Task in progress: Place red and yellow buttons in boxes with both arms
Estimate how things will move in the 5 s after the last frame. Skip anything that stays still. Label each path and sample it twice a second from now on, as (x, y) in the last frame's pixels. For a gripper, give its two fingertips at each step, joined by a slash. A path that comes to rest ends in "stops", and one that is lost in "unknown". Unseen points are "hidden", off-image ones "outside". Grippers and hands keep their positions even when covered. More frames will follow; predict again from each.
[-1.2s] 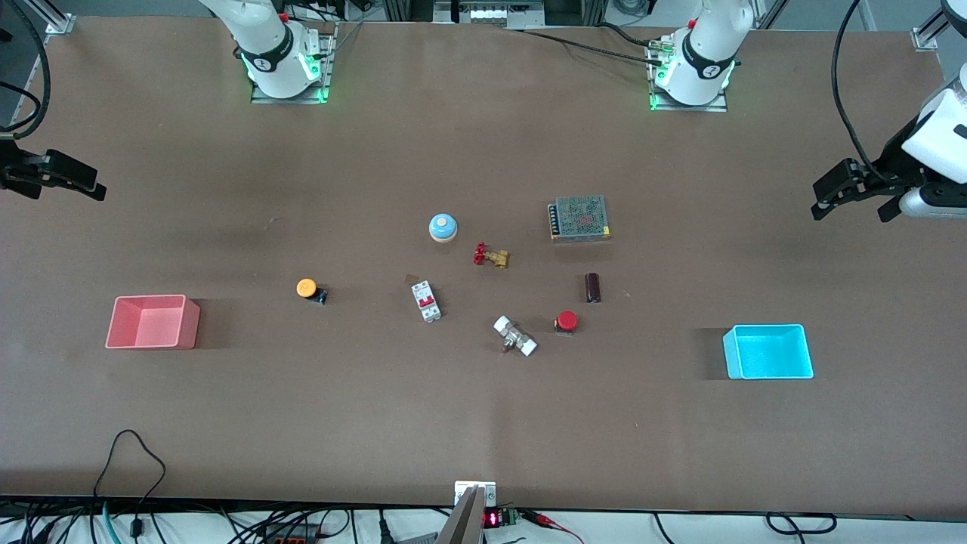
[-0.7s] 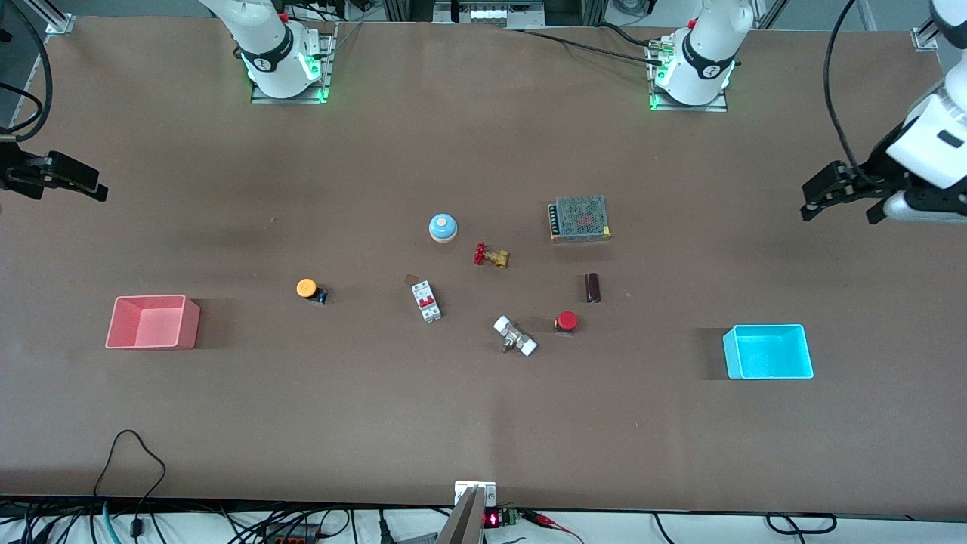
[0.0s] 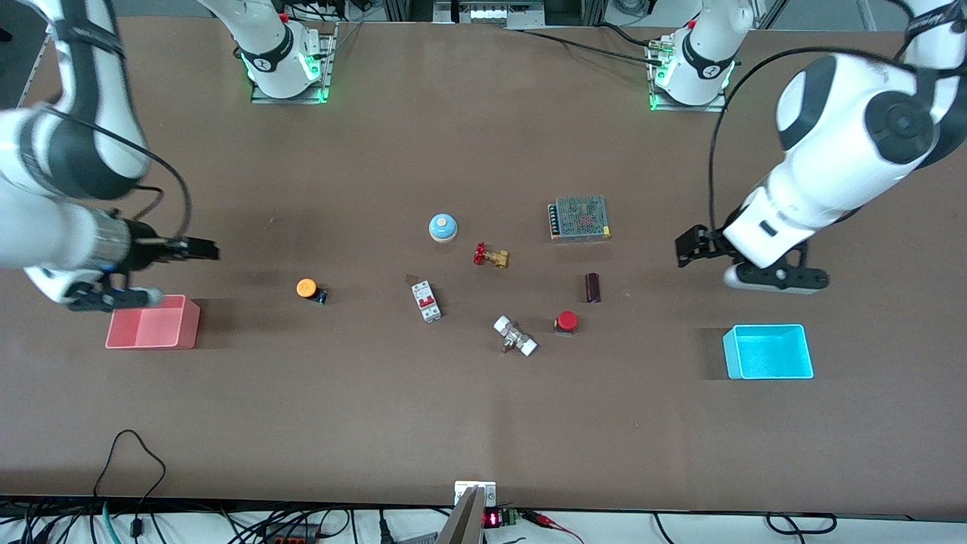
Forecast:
yellow push button: (310, 290) (310, 290) (310, 290) (310, 290) (310, 290) (310, 290) (243, 301) (175, 300) (147, 300) (151, 307) (154, 314)
red push button: (565, 322) (565, 322) hidden hidden hidden hidden hidden (662, 366) (709, 366) (771, 361) (771, 348)
robot's left gripper: (679, 263)/(730, 267) (593, 288)/(639, 288) (547, 309)/(588, 304) (546, 323)/(587, 318) (551, 328)/(582, 324) (554, 325)/(575, 323) (565, 335)/(583, 333) (626, 364)/(646, 360) (693, 371)/(713, 369) (769, 368)/(789, 368) (761, 348)/(780, 349)
robot's right gripper: (169, 257)/(215, 254) (266, 285)/(309, 282) (279, 284)/(319, 285) (287, 281)/(327, 283) (288, 284)/(327, 287) (300, 286)/(318, 287) (252, 304)/(271, 306) (149, 291)/(169, 294) (144, 290)/(163, 293) (143, 299)/(162, 301) (145, 304)/(164, 306)

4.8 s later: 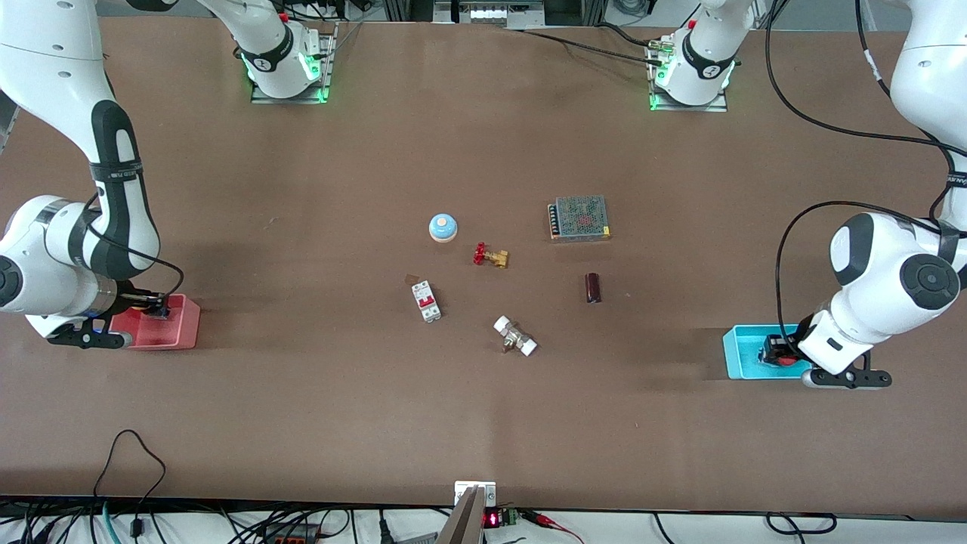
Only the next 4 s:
red push button: (780, 355) (764, 343) stops
robot's left gripper: (770, 358)/(790, 359) (754, 345)/(773, 346) (759, 354)/(797, 354) (795, 350)/(847, 346) (816, 309)/(875, 303) (845, 276)/(912, 272) (840, 269)/(909, 269) (834, 247)/(904, 248) (826, 237)/(890, 241)
robot's right gripper: (145, 299)/(163, 301) (146, 310)/(165, 311) (145, 315)/(164, 316) (133, 317)/(173, 320) (94, 311)/(144, 311) (80, 251)/(134, 246) (56, 210)/(113, 211) (56, 199)/(115, 199) (54, 195)/(113, 195)

